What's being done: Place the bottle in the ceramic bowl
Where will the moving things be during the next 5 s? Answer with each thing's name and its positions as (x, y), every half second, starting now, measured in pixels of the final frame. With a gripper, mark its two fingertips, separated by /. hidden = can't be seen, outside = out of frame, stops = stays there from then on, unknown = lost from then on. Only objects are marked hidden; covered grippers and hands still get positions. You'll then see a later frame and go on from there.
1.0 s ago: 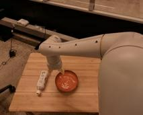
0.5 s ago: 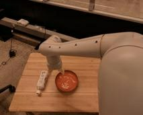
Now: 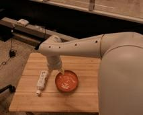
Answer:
robot's right gripper: (50, 76)/(64, 75) (50, 76)/(64, 75) (50, 76)/(64, 75) (50, 76)/(64, 75) (47, 76)/(62, 74) (36, 75)/(51, 72) (27, 79)/(42, 74) (26, 81)/(41, 76) (30, 81)/(43, 77) (32, 82)/(45, 78) (34, 81)/(47, 78)

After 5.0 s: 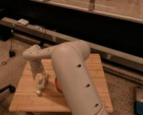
plastic bottle with white label: (42, 82) (42, 82) (42, 82) (42, 82) (42, 81) (45, 77) (49, 75) (56, 77) (63, 78) (64, 78) (65, 80)
robot's right gripper: (34, 81)/(47, 78) (36, 81)/(48, 78) (35, 82)/(48, 79) (37, 83)/(46, 81) (40, 81)/(41, 80) (42, 76)/(43, 76) (49, 74)/(50, 74) (58, 76)/(59, 76) (62, 78)/(65, 78) (59, 77)/(70, 78) (58, 76)/(72, 77)

